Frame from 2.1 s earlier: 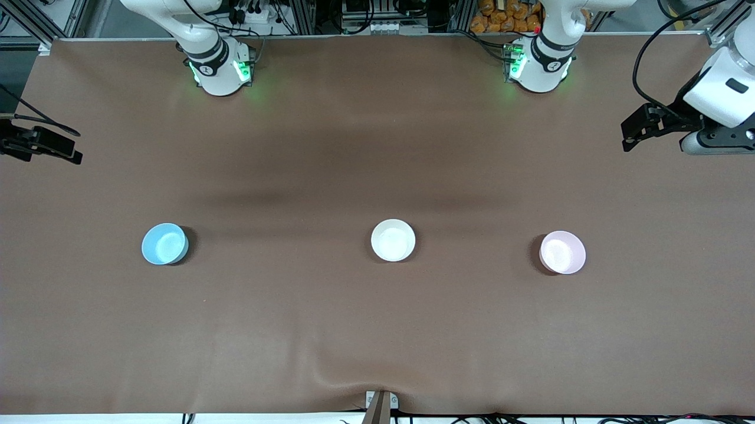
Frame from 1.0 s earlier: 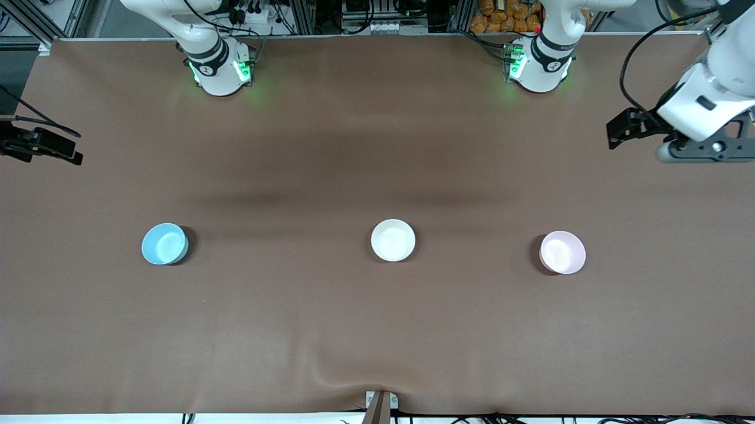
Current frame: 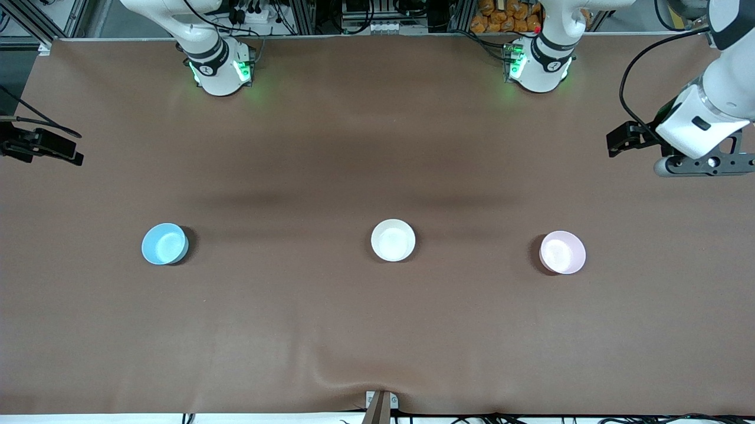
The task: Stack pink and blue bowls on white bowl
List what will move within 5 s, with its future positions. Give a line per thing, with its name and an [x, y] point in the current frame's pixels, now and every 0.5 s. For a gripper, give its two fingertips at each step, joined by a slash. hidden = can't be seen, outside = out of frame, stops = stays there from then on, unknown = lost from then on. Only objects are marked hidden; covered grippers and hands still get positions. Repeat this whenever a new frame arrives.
pink bowl: [563, 252] [563, 252] [563, 252] [563, 252] [563, 252] [563, 252] [563, 252] [563, 252] [563, 252] [556, 250] [525, 242]
robot's left gripper: [613, 153]/[661, 152] [644, 162]/[690, 156] [642, 179]/[684, 172] [623, 210]/[662, 204] [614, 220]/[652, 214] [593, 233]/[626, 226] [578, 248]/[602, 242] [572, 249]/[590, 244] [570, 250]/[583, 246] [576, 249]/[577, 249] [544, 237]/[545, 237]

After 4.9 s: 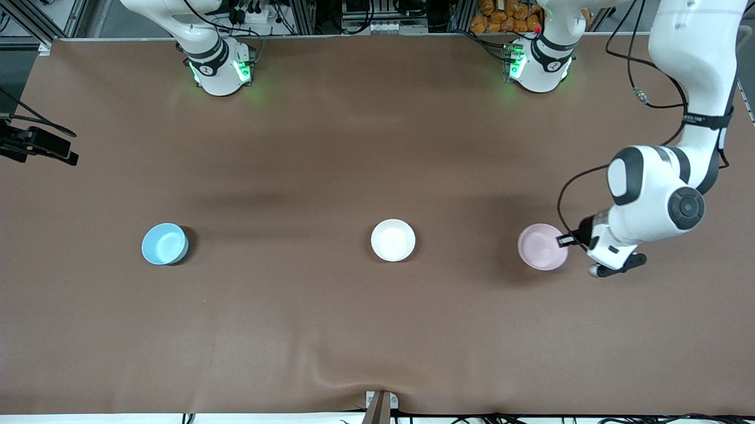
pink bowl: [543, 246] [481, 231] [428, 229] [400, 237] [394, 240] stops
robot's left gripper: [560, 242]/[561, 242] [497, 226]/[498, 226] [436, 219]/[437, 219] [416, 234]/[417, 234] [409, 234]/[410, 233] [410, 234]/[411, 233] [403, 235]/[419, 229] [469, 228]/[503, 215] [585, 213]/[624, 201] [624, 205]/[666, 193] [626, 191]/[669, 179]
robot's right gripper: [28, 158]/[75, 161] [28, 158]/[75, 161] [30, 160]/[77, 163] [102, 228]/[142, 228] [150, 240]/[186, 239] [128, 241]/[160, 236] [130, 249]/[159, 241] [139, 245]/[166, 239] [151, 245]/[160, 242] [150, 245]/[158, 243] [154, 246]/[155, 246]

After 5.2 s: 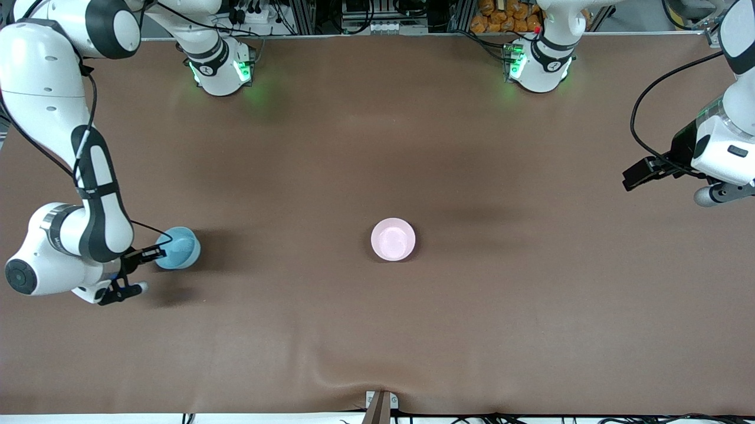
blue bowl: [177, 247] [236, 245] [301, 236] [336, 231] [358, 231] [381, 230] [388, 230] [392, 229] stops
robot's left gripper: [627, 187]/[671, 175] [625, 183]/[668, 171] [618, 178]/[662, 166] [610, 176]/[654, 166] [609, 176]/[653, 166] [613, 175]/[658, 165] [612, 166]/[659, 159] [624, 169]/[674, 163] [644, 173]/[694, 166] [637, 166]/[686, 160] [640, 154]/[692, 150]
robot's right gripper: [162, 253]/[163, 253] [225, 254]/[225, 254] [287, 239]/[288, 239] [319, 229]/[320, 229] [361, 222]/[361, 222] [364, 226]/[365, 226] [371, 226]/[372, 226] stops

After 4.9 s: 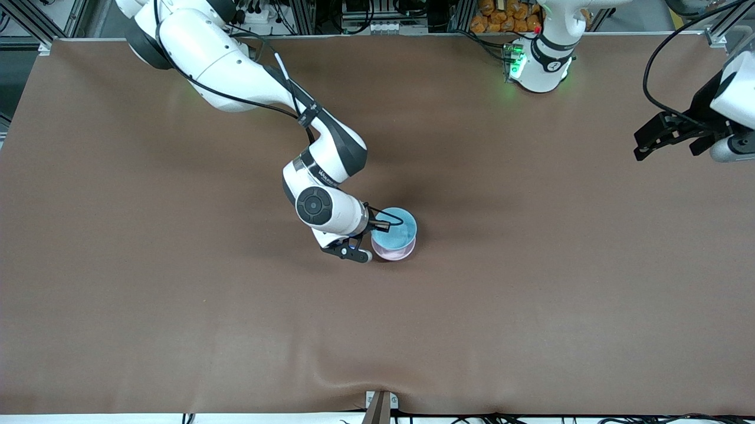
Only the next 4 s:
robot's left gripper: [639, 157]/[689, 152] [640, 152]/[692, 149] [638, 152]/[690, 150] [638, 152]/[689, 150] [638, 151]/[690, 149] [638, 150]/[689, 148] [637, 147]/[689, 145] [633, 146]/[685, 145] [634, 140]/[687, 139]
robot's right gripper: [376, 225]/[377, 225] [373, 225]/[379, 226] [361, 223]/[388, 230] [338, 239]/[371, 244] [221, 231]/[262, 227] [74, 193]/[120, 189] [16, 144]/[65, 144] [8, 136]/[58, 139] [5, 140]/[56, 143]

